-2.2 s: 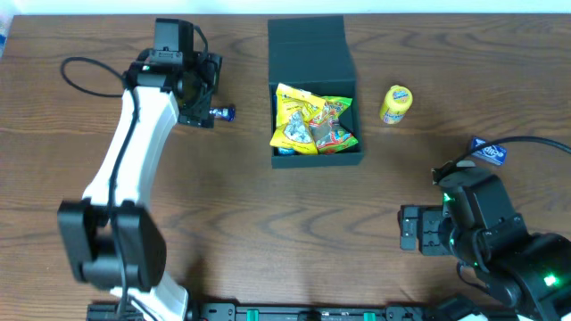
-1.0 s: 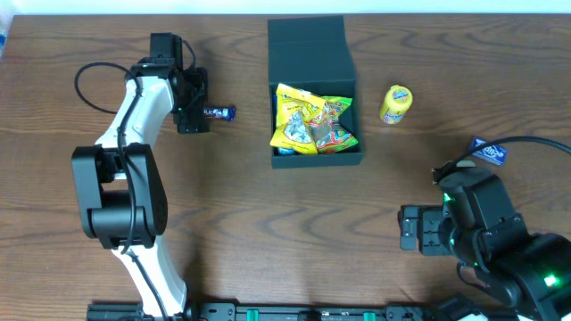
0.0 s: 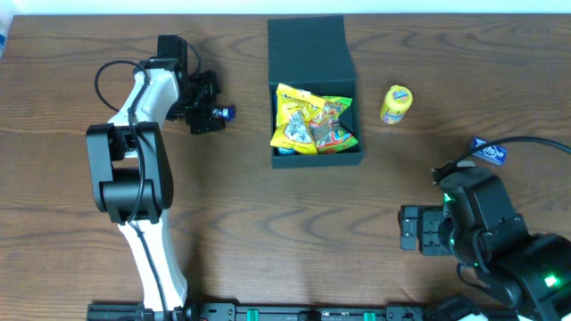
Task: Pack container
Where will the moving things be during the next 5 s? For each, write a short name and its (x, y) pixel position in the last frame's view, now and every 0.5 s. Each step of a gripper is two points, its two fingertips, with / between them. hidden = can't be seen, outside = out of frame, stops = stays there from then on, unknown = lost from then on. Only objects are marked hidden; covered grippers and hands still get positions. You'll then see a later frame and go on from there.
Dairy Milk chocolate bar: (203, 112) (203, 112) (205, 112) (208, 111) (248, 103) (288, 94) (319, 87) (316, 91) stops
left gripper: (214, 128)/(207, 90) (205, 124)/(201, 98) (205, 121)/(202, 102) (204, 119)/(203, 104) (244, 111)/(244, 95) (284, 104)/(286, 86) (316, 98)/(319, 79) (315, 102)/(318, 83) (314, 104)/(317, 85) (314, 104)/(319, 81) (297, 110)/(316, 73)

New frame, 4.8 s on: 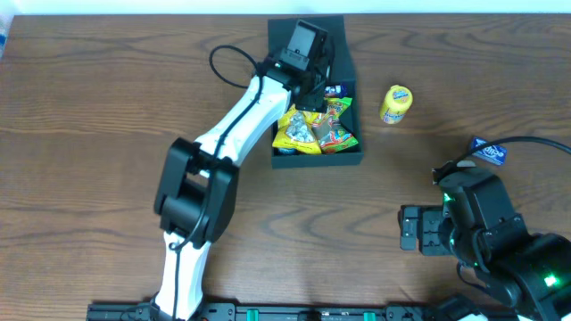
left gripper: (314, 104)/(320, 78) (270, 118)/(309, 65) (226, 179)/(184, 156) (209, 213)/(128, 200) (206, 225)/(118, 211) (194, 223)/(103, 214) stops
right gripper: (405, 227)/(489, 227) (405, 227)/(489, 227) (407, 232)/(490, 232) (399, 211)/(478, 212) (386, 175)/(457, 178) (375, 149)/(438, 152) (375, 141)/(433, 141) (377, 131)/(432, 134) (377, 125)/(429, 128) (379, 120)/(428, 123) (381, 117)/(427, 121)

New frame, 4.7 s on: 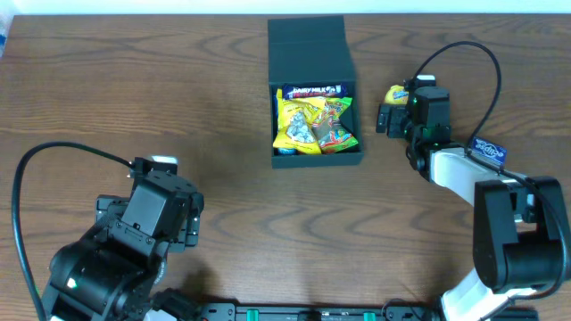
yellow Mentos bottle: (396, 104) (398, 104) (400, 104) (402, 104) (404, 104) (406, 104) (402, 104) (379, 109) (358, 118) (344, 128) (346, 128)
right gripper: (380, 118)/(428, 121) (382, 117)/(426, 121) (385, 117)/(423, 120) (387, 116)/(421, 119) (390, 116)/(419, 119) (391, 116)/(420, 119) (387, 117)/(418, 121) (363, 120)/(399, 124) (343, 114)/(377, 116) (330, 116)/(360, 116) (333, 116)/(361, 116)

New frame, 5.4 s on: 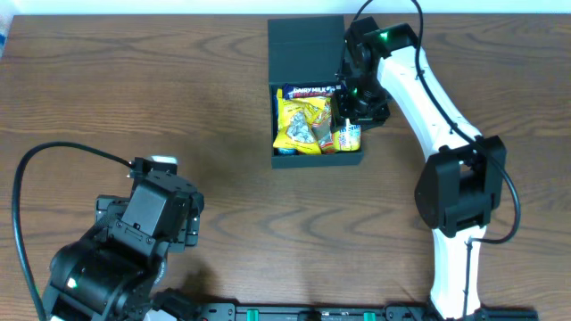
right gripper: (334, 117)/(362, 117) (330, 120)/(359, 120) (326, 122)/(360, 121) (319, 120)/(369, 117) (348, 103)/(411, 96) (413, 112)/(477, 101) (463, 146)/(513, 133) (496, 179)/(480, 145) (495, 179)/(476, 145) (492, 165)/(477, 136) (490, 163)/(478, 139)

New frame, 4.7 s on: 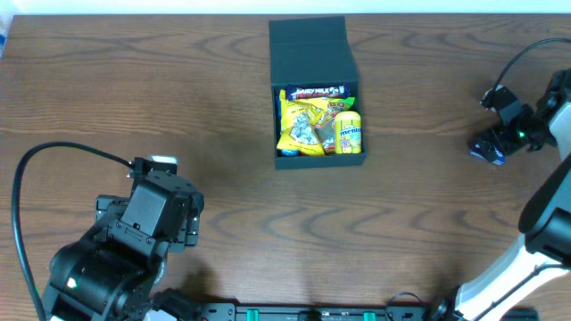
right gripper: (490, 159)/(478, 135) (491, 167)/(478, 144) (493, 171)/(479, 149) (493, 172)/(480, 150) (495, 168)/(485, 152) (496, 167)/(486, 153) (497, 167)/(487, 153) (492, 165)/(482, 151) (483, 163)/(473, 147) (475, 161)/(464, 143) (481, 158)/(476, 141)

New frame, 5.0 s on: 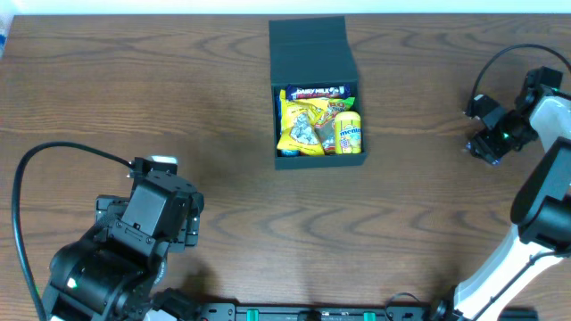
blue Eclipse gum pack: (484, 150) (484, 149) (484, 149) (482, 136) (459, 110) (369, 108) (324, 115) (325, 123) (325, 131) (325, 134) (325, 137)
right gripper: (481, 158)/(476, 141) (481, 154)/(486, 142) (481, 154)/(487, 142) (477, 139)/(487, 130) (449, 106)/(467, 104) (360, 102)/(379, 99) (312, 108)/(335, 107) (314, 117)/(335, 116) (314, 125)/(335, 124) (310, 125)/(339, 124) (303, 119)/(347, 116)

